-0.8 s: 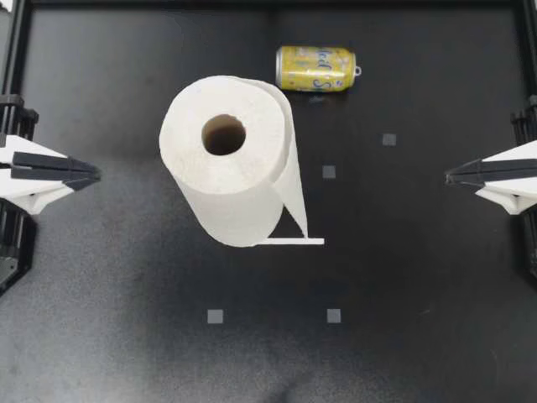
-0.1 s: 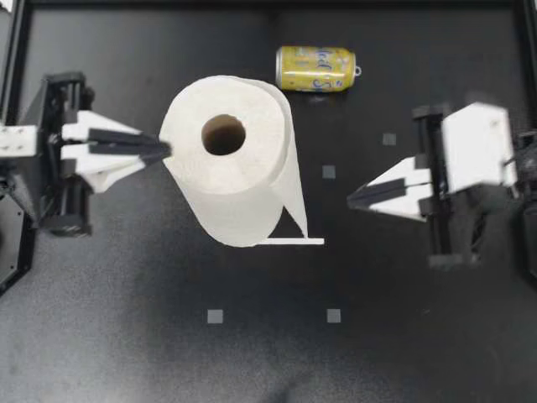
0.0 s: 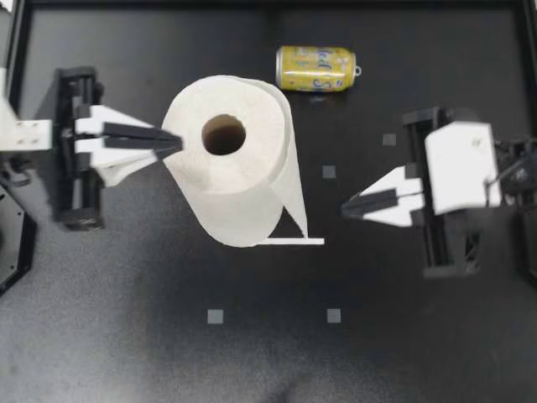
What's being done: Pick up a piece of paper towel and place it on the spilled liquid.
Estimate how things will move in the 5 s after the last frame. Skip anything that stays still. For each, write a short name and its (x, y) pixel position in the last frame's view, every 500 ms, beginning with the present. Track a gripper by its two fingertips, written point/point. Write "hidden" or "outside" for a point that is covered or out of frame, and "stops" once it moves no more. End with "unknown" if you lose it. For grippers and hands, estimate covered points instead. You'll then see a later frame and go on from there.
white paper towel sheet: (284, 154) (284, 154) (284, 154) (284, 154) (286, 150) (288, 146) (288, 142) (284, 137) (300, 151) (342, 167) (378, 164)
robot's left gripper: (180, 138)/(180, 143) (212, 127)/(212, 132) (207, 131)/(207, 136) (206, 131)/(206, 136) (206, 131)/(206, 136) (205, 132)/(205, 136) (204, 132)/(205, 137) (204, 133)/(205, 138) (202, 133)/(202, 138) (207, 132)/(208, 136) (207, 128)/(208, 132)
robot's right gripper: (350, 212)/(349, 207) (348, 211)/(349, 206) (303, 255)/(309, 248) (274, 271)/(324, 225) (272, 236)/(323, 197) (282, 205)/(337, 172) (276, 174)/(332, 144) (298, 154)/(305, 150) (316, 155)/(316, 155) (377, 172)/(377, 172) (419, 157)/(419, 157)

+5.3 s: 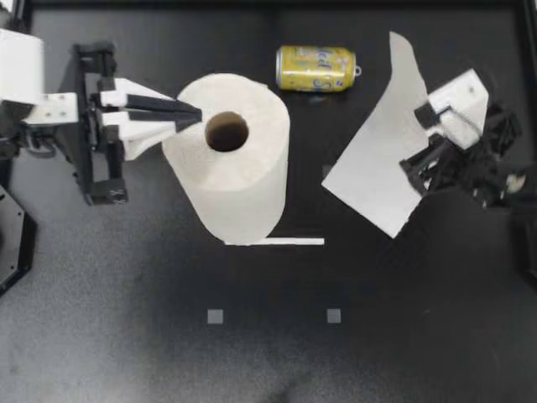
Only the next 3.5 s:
white paper towel sheet: (389, 146) (399, 107) (398, 82) (400, 77) (400, 81) stops
robot's left gripper: (197, 113)/(198, 117) (175, 97)/(176, 102) (171, 95)/(171, 100) (169, 96)/(170, 101) (166, 95)/(167, 100) (167, 105)/(168, 110) (170, 152)/(170, 157) (171, 150)/(170, 156)
robot's right gripper: (427, 124)/(427, 124) (422, 79)/(422, 79) (402, 63)/(402, 63) (409, 58)/(411, 56) (420, 66)/(459, 32) (416, 98)/(456, 55) (330, 208)/(346, 159) (326, 189)/(325, 169)

